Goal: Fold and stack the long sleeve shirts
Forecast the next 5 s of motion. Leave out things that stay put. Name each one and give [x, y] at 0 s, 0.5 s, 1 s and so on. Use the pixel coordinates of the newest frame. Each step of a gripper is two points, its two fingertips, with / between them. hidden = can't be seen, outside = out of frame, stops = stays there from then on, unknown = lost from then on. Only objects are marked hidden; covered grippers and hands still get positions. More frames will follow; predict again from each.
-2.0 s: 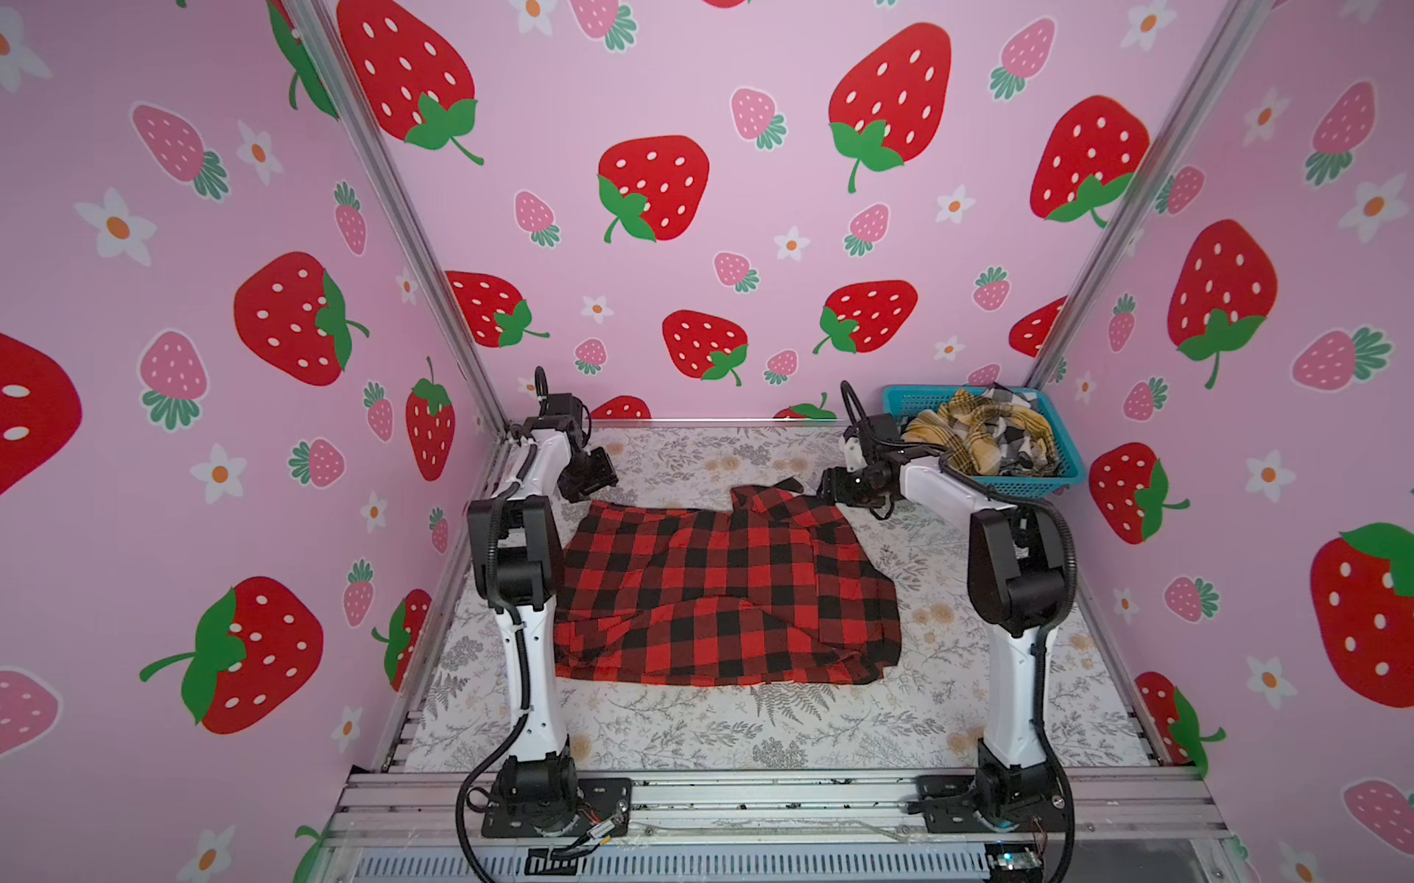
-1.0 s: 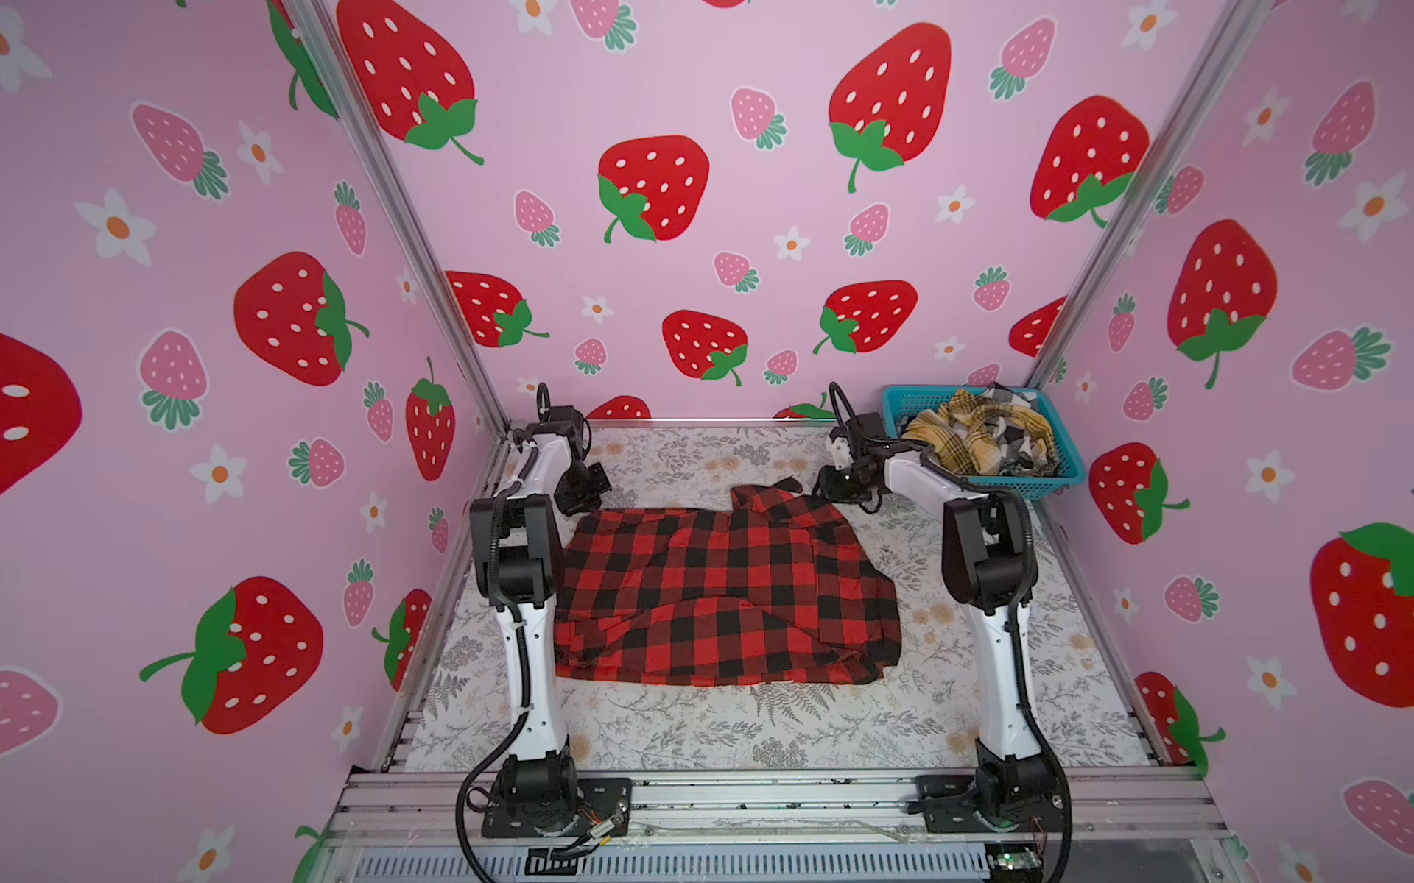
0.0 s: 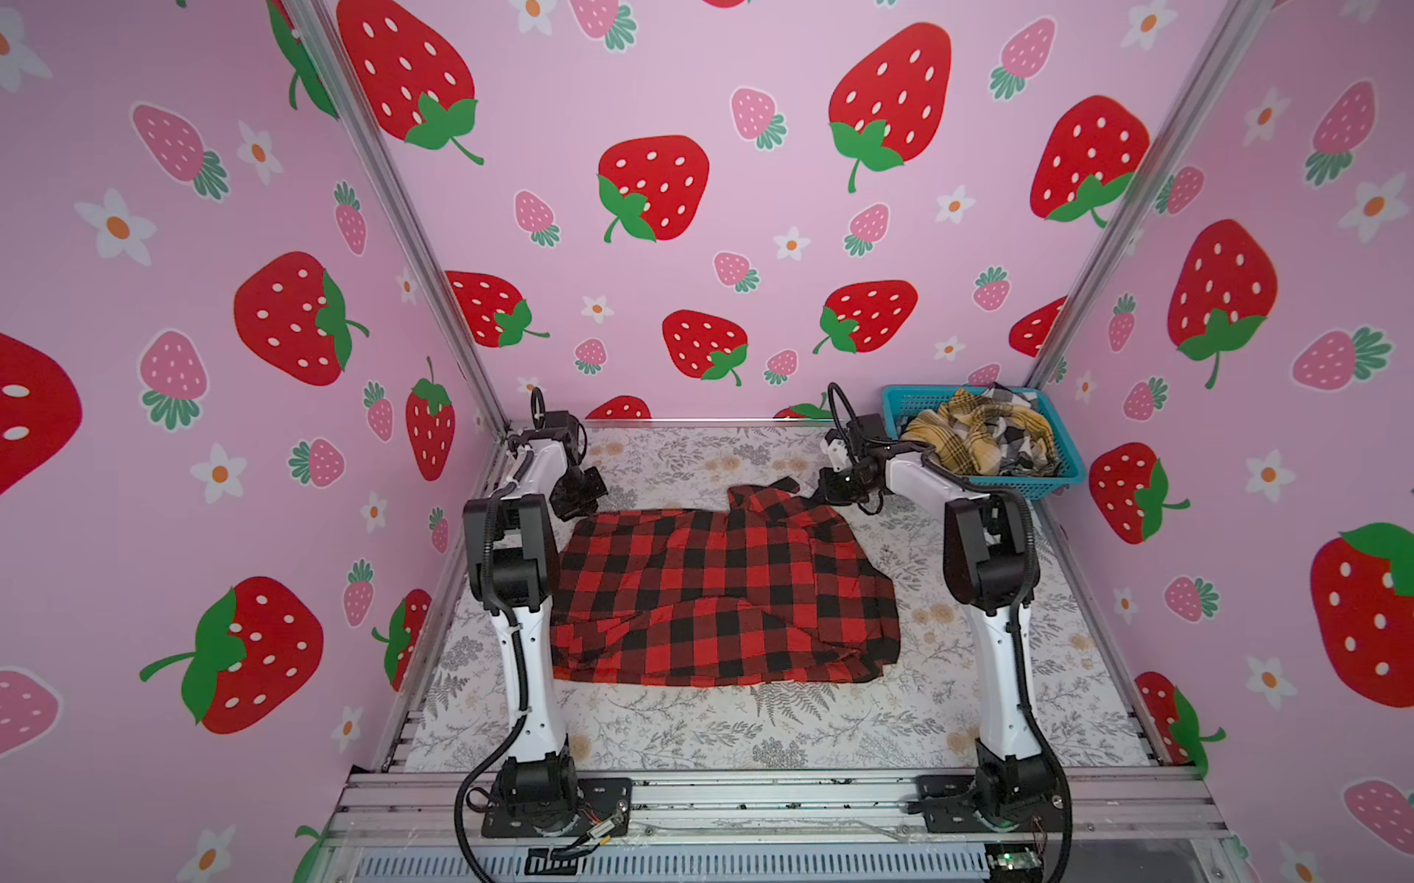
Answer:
robot's left gripper: [593, 511]/[594, 511] [567, 497]/[567, 497] [576, 560]/[577, 560] [565, 572]/[565, 572] [534, 574]/[549, 555] [595, 571]/[595, 571] [592, 587]/[592, 587] stops
robot's right gripper: [816, 495]/[816, 495] [832, 454]/[833, 455] [831, 544]/[831, 544] [836, 548]/[836, 548] [823, 540]/[850, 545] [801, 475]/[826, 478] [794, 498]/[800, 499] [791, 509]/[791, 509] [777, 610]/[802, 601] [797, 493]/[824, 500] [794, 514]/[814, 520]

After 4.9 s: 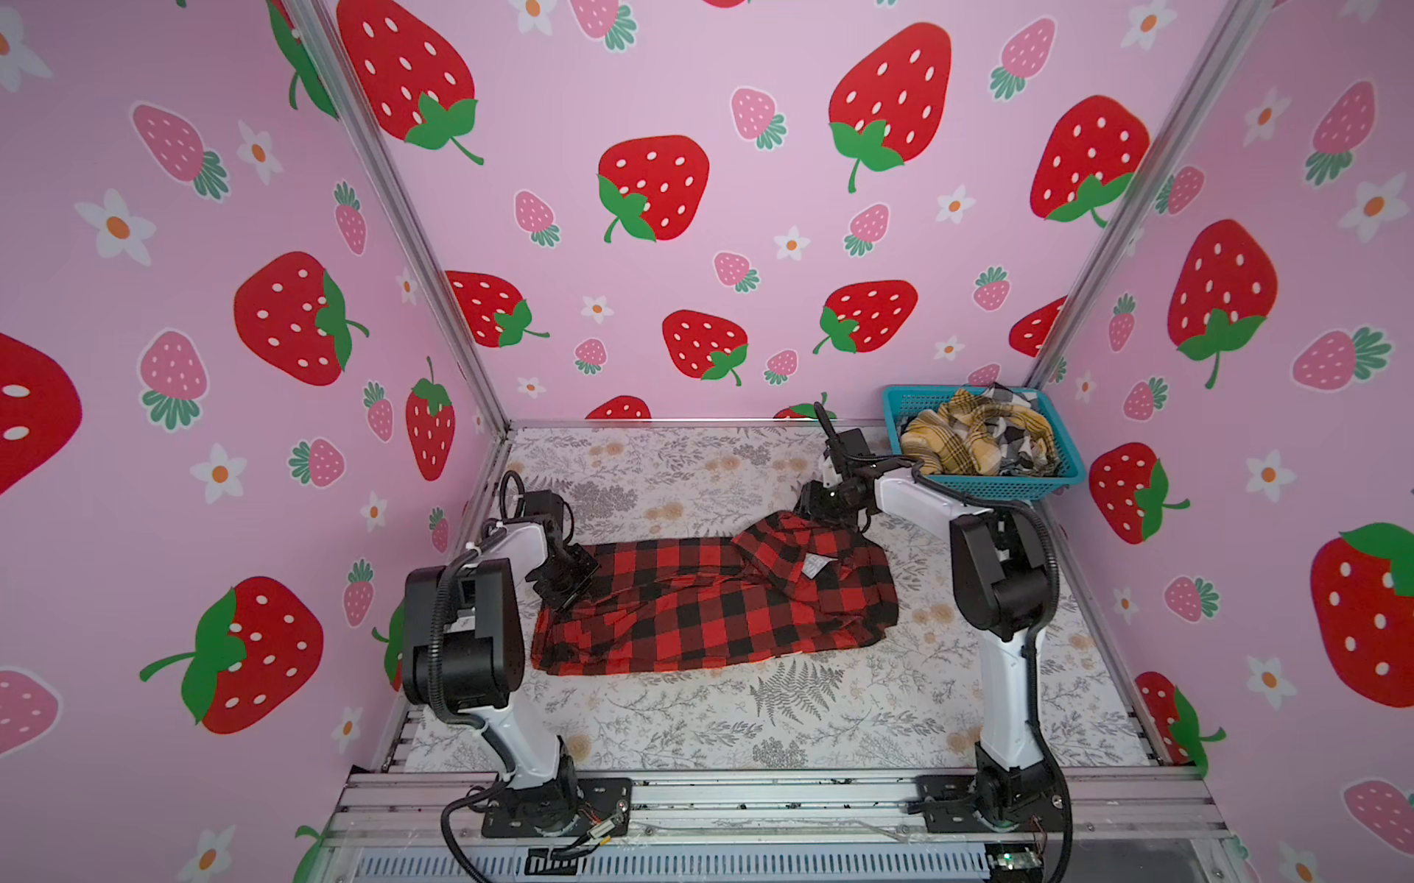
robot's left gripper: [590, 593]/[590, 593] [589, 591]/[589, 591] [588, 584]/[588, 584] [587, 581]/[587, 581] [587, 574]/[587, 574] [588, 539]/[609, 518] [646, 612]/[666, 579] [668, 610]/[684, 577] [679, 605]/[691, 584] [681, 570]/[681, 570] [613, 515]/[613, 515]
robot's right gripper: [794, 510]/[816, 518] [794, 496]/[795, 496] [798, 451]/[820, 457] [805, 512]/[820, 519] [800, 506]/[800, 507] [739, 487]/[739, 487] [696, 599]/[696, 599] [693, 605]/[693, 605] [693, 609]/[693, 609] [701, 597]/[734, 585] [818, 543]/[849, 563]

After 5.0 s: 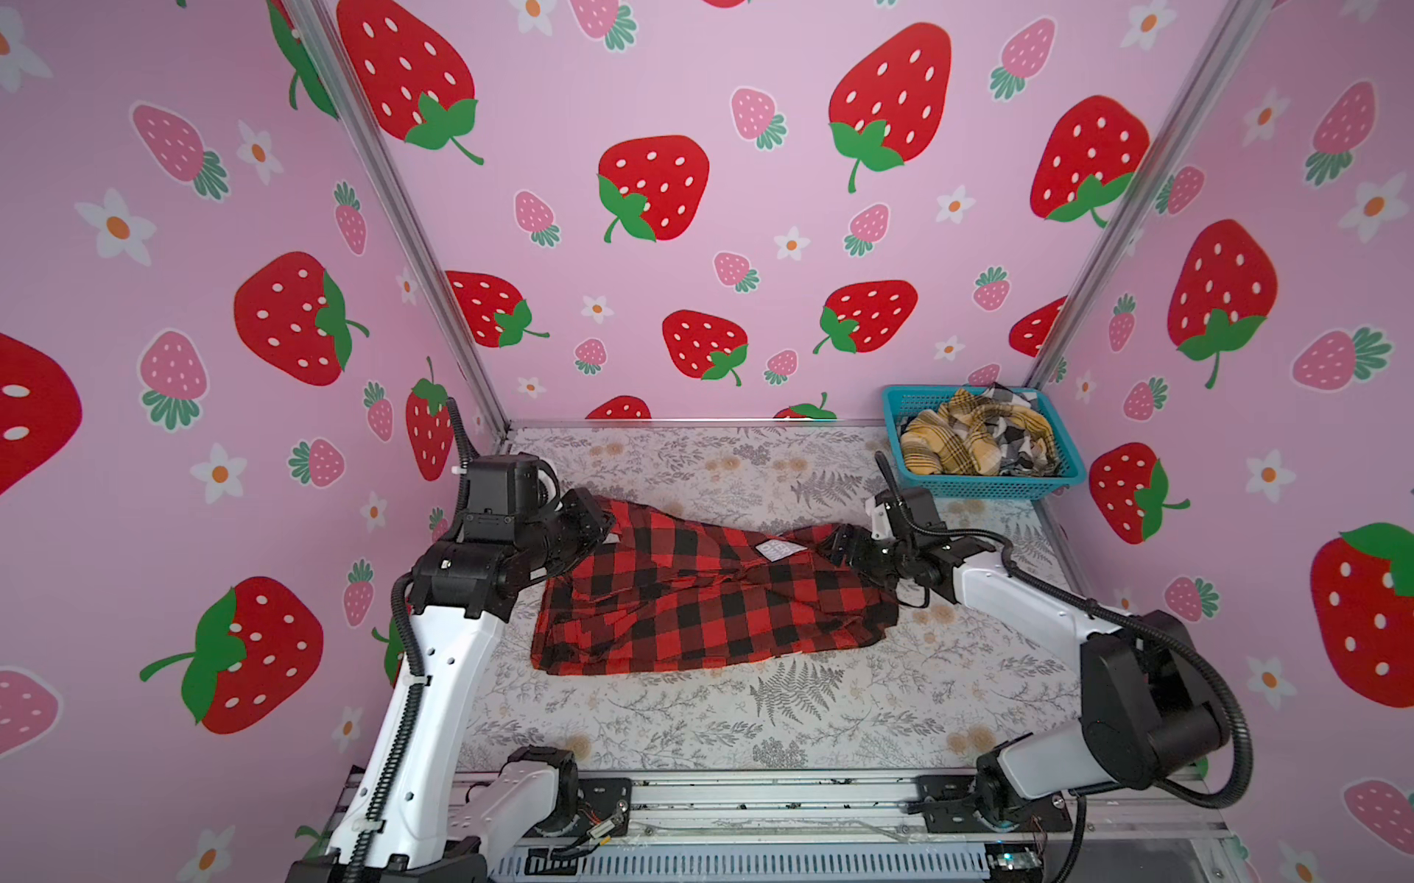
red and black plaid shirt: [707, 594] [709, 600] [709, 598] [707, 589] [707, 600] [707, 603] [705, 603] [707, 603] [691, 574] [731, 570] [753, 572]
robot's left gripper: [613, 517]/[613, 517] [626, 544]/[626, 543] [619, 540]/[619, 539] [583, 498]/[583, 498] [571, 594]/[571, 594] [562, 561]/[562, 561] [545, 597]/[562, 580] [594, 560]/[594, 560] [594, 588]/[594, 588] [674, 601]/[691, 591] [694, 626]/[699, 623]
robot's right gripper: [818, 547]/[849, 568] [820, 542]/[841, 566] [833, 540]/[833, 540] [824, 549]/[825, 549] [807, 579]/[807, 579] [804, 575]/[804, 575] [807, 563]/[830, 581] [814, 626]/[820, 628] [804, 551]/[810, 555] [793, 524]/[812, 530] [786, 615]/[802, 618]

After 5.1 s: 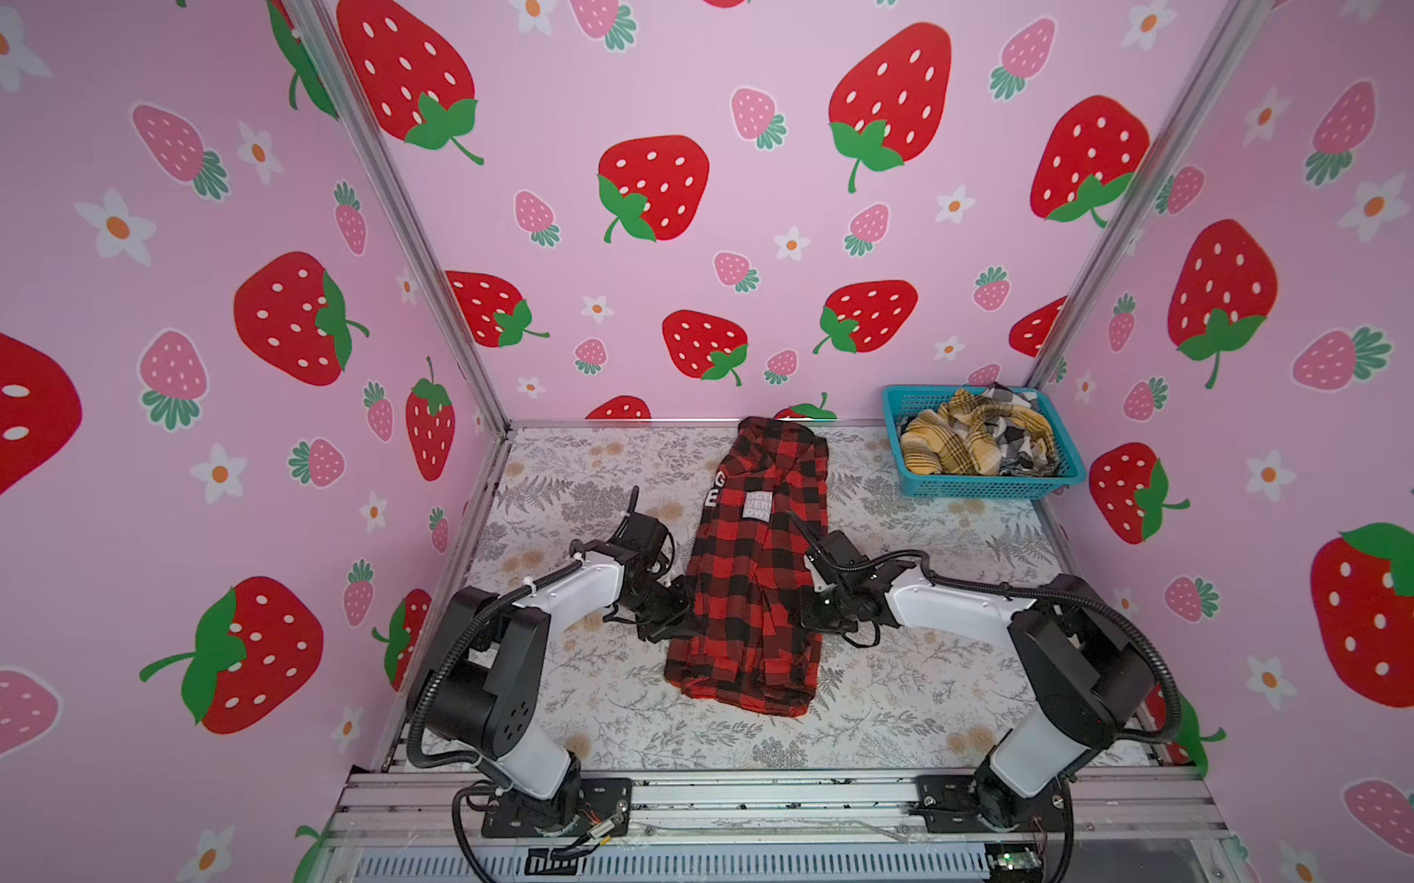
robot's left gripper: [699, 631]/[703, 628] [724, 674]/[726, 672] [696, 641]/[719, 628] [668, 677]/[694, 658] [678, 694]/[699, 678] [688, 691]/[700, 682] [688, 693]/[705, 681] [671, 692]/[689, 680] [689, 665]/[718, 659] [717, 675]/[729, 672] [722, 608]/[723, 607]
robot's right gripper: [790, 618]/[807, 621] [805, 627]/[822, 631] [797, 647]/[823, 652] [826, 670]/[857, 684] [815, 677]/[833, 690] [810, 687]/[821, 695] [804, 681]/[823, 694] [808, 680]/[828, 690] [789, 659]/[800, 662] [783, 660]/[792, 663] [771, 666]/[781, 669]

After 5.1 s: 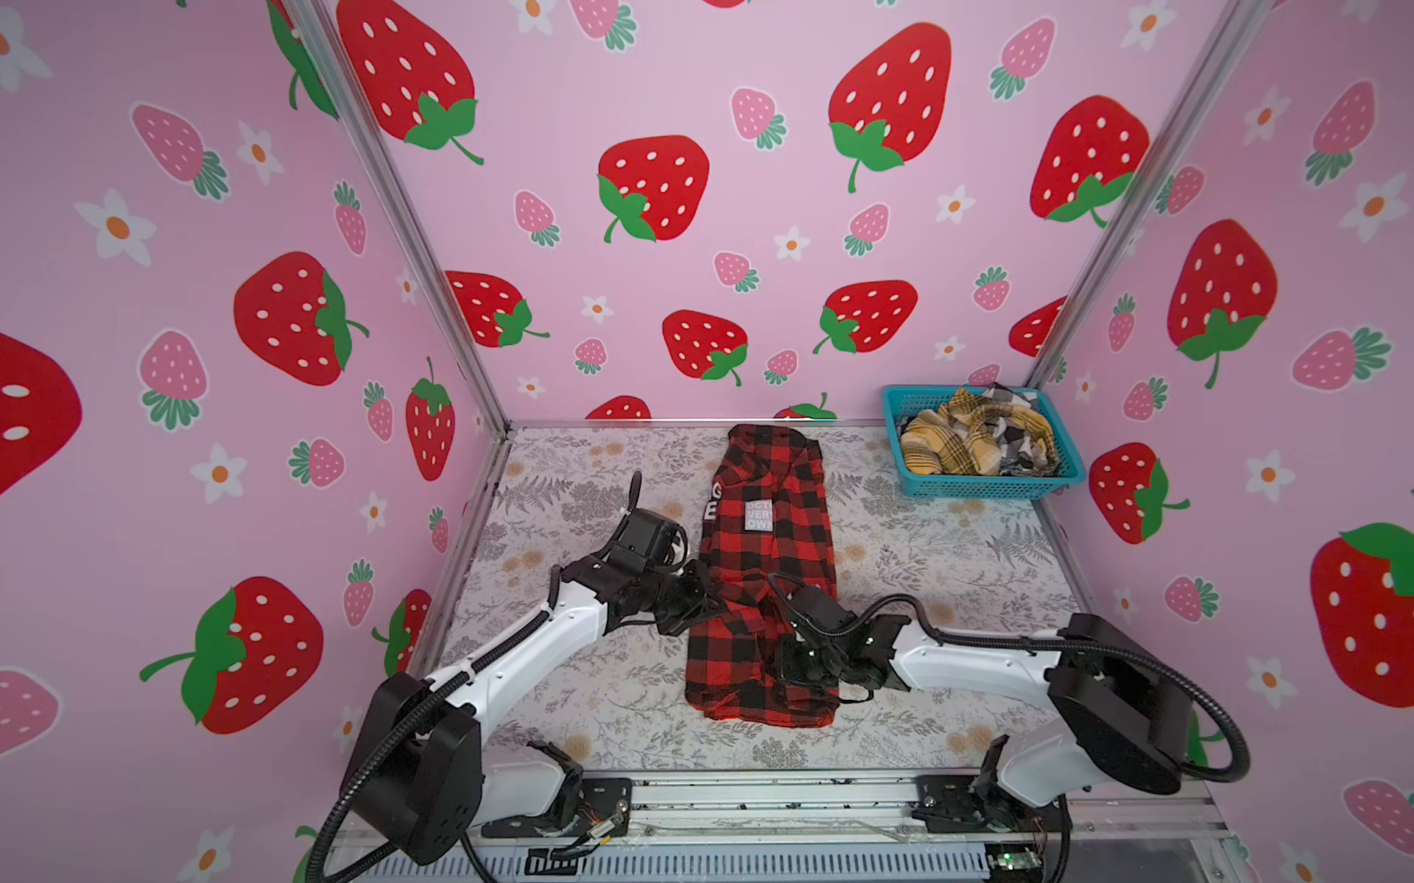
robot's left gripper: [725, 606]/[725, 606] [722, 618]/[722, 618] [719, 621]/[719, 621] [716, 628]/[716, 628] [712, 628]/[712, 628] [711, 628]/[711, 628] [709, 642]/[709, 642] [729, 673]/[729, 673] [733, 692]/[734, 692] stops
robot's right gripper: [765, 667]/[777, 670] [743, 667]/[760, 670] [753, 657]/[754, 657] [755, 663]/[778, 664] [743, 675]/[763, 672] [760, 670]/[760, 670] [792, 684]/[792, 684] [784, 687]/[784, 687] [782, 686]/[784, 687] [757, 666]/[784, 668] [762, 688]/[763, 688]

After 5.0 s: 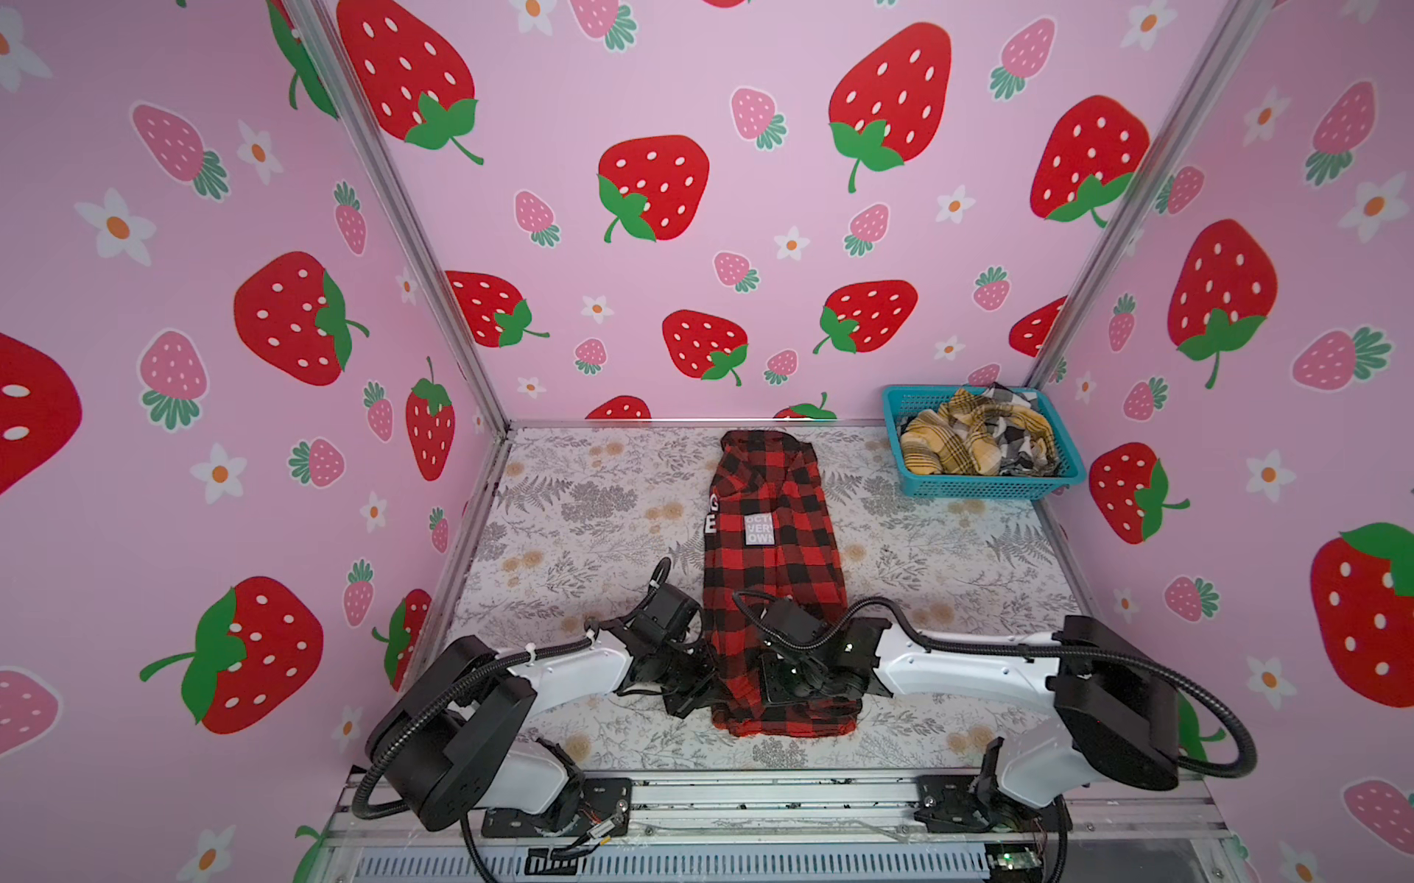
red and black plaid shirt: [775, 592] [775, 593] [775, 594] [775, 594] [775, 594] [775, 590] [775, 568] [774, 545] [773, 525] stops
robot's left gripper: [731, 697]/[731, 697] [721, 705]/[741, 689] [695, 694]/[731, 668] [706, 712]/[739, 688] [720, 713]/[740, 699] [735, 697]/[735, 697] [727, 697]/[728, 696] [734, 656]/[735, 655] [722, 518]/[736, 500] [726, 501]/[733, 494] [740, 542]/[745, 537]
robot's right gripper: [763, 688]/[763, 688] [773, 704]/[790, 706] [824, 643]/[858, 653] [838, 692]/[863, 702] [835, 694]/[850, 701] [835, 697]/[837, 697] [828, 705]/[830, 706] [823, 659]/[824, 660] [817, 497]/[840, 513] [819, 524]/[827, 527] [805, 553]/[810, 554]

